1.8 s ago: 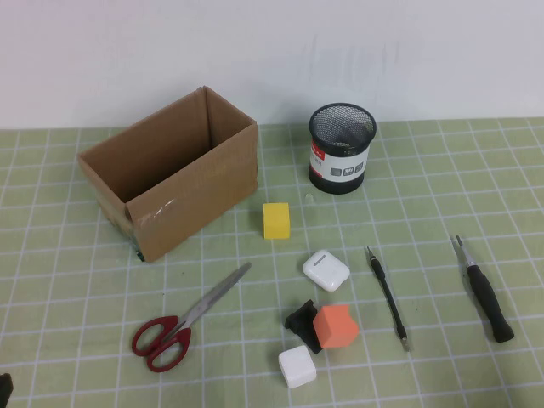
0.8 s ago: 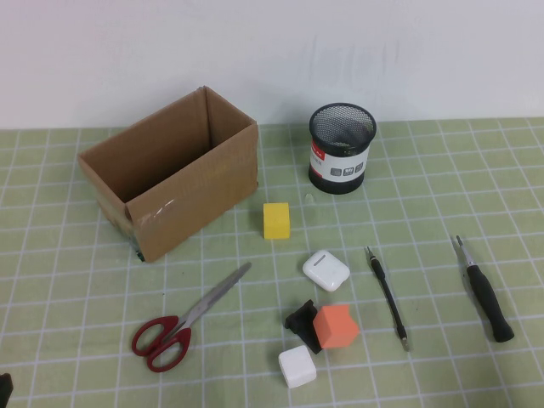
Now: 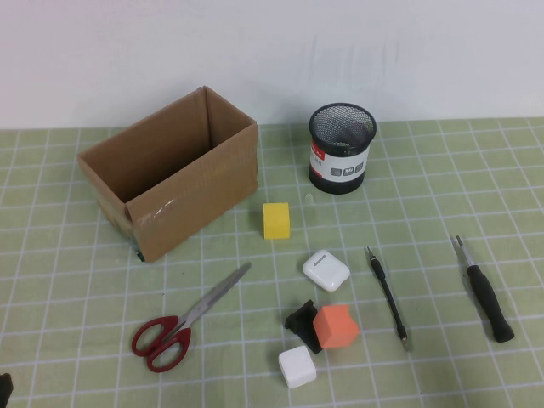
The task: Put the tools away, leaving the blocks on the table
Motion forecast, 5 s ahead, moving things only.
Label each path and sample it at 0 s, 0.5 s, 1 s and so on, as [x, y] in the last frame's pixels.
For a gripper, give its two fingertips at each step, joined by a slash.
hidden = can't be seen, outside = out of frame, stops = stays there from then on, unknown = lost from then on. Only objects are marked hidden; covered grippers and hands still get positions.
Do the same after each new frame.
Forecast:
black-handled screwdriver: [484, 292] [484, 292] [484, 292] [484, 292] [484, 292] [487, 292] [469, 196] [402, 98] [350, 89] [340, 118] [342, 131]
robot's right gripper: outside outside outside [542, 262]/[542, 262] [470, 276]/[498, 268] [473, 290]/[494, 284] [473, 212]/[485, 208] [370, 68]/[383, 63] [339, 80]/[351, 76] [329, 95]/[348, 90] [324, 107]/[343, 97]

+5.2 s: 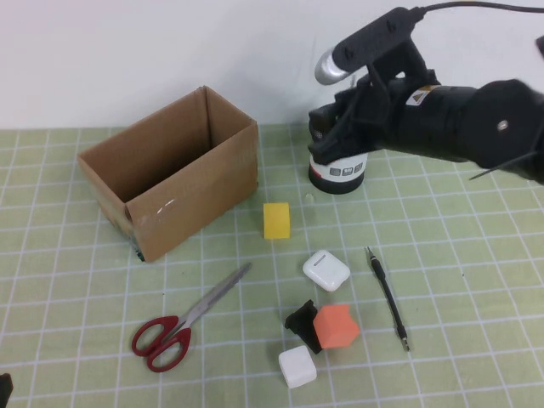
thin black flexible screwdriver shaft: [388, 298] [388, 298] [388, 298] [388, 298] [384, 273] [379, 121] [361, 80] [350, 118] [349, 128] stops
robot's right gripper: [316, 118]/[335, 106] [398, 207]/[418, 202] [385, 266]/[404, 263] [374, 267]/[392, 265] [378, 258]/[381, 257] [376, 68]/[379, 68] [359, 22]/[362, 21] [348, 61]/[362, 57] [349, 45]/[361, 40] [415, 98]/[415, 98] [484, 176]/[485, 176]

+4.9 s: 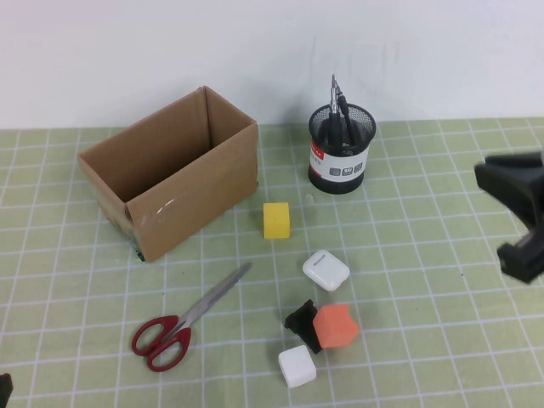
robot's left gripper: [2, 387]/[2, 387] [2, 387]/[2, 387] [2, 387]/[2, 387] [1, 387]/[1, 387] [1, 387]/[1, 387] outside outside outside outside outside outside
robot's right gripper: [484, 166]/[484, 166] [516, 168]/[516, 168] outside outside outside outside outside outside stops

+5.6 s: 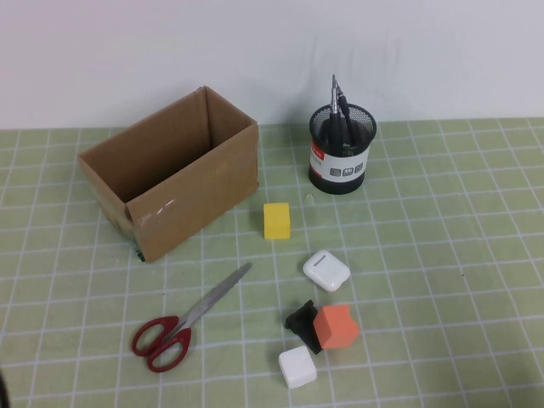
red-handled scissors: [186, 321] [186, 321] [186, 321] [186, 321] [186, 321] [186, 313] [186, 274] [186, 235] [171, 168] hidden hidden
robot's left gripper: outside outside [105, 221]/[105, 221] [199, 267]/[199, 267] [189, 285]/[222, 306] [195, 303]/[226, 319] [201, 312]/[207, 315] [204, 239]/[209, 244] [169, 116]/[175, 122] [180, 126]/[187, 133] [145, 120]/[158, 132]

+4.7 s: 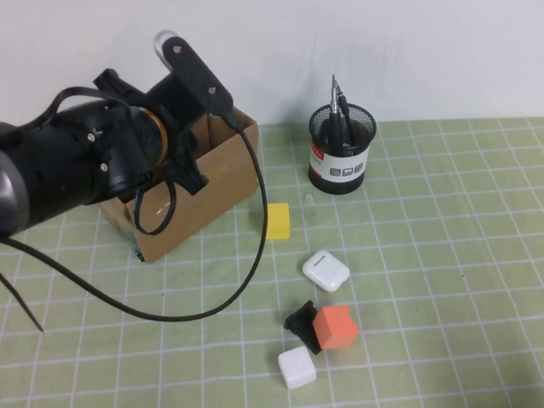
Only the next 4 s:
robot's left gripper: [167, 122]/[179, 136] [131, 92]/[134, 94] [54, 164]/[55, 164] outside outside outside outside stops

